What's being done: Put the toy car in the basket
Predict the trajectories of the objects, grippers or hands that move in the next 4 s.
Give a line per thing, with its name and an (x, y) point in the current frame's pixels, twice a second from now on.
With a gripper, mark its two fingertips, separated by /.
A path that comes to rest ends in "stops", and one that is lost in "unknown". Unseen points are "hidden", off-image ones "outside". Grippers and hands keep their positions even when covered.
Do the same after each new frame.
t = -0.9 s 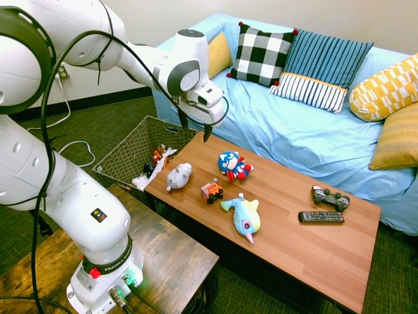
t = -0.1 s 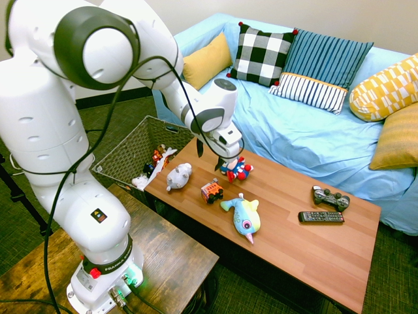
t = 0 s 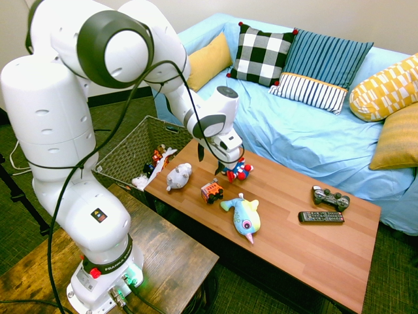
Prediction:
orange toy car: (212, 192) (212, 192) (212, 192) (213, 192) (208, 175) (168, 147) (132, 129) (134, 129) hidden
gripper: (216, 172)/(203, 160) (221, 189)/(209, 176) (221, 195)/(210, 182) (220, 195)/(211, 184) (220, 187)/(210, 176) (175, 133)/(163, 126) (140, 126)/(128, 123) (140, 125)/(126, 121) (165, 133)/(149, 127)

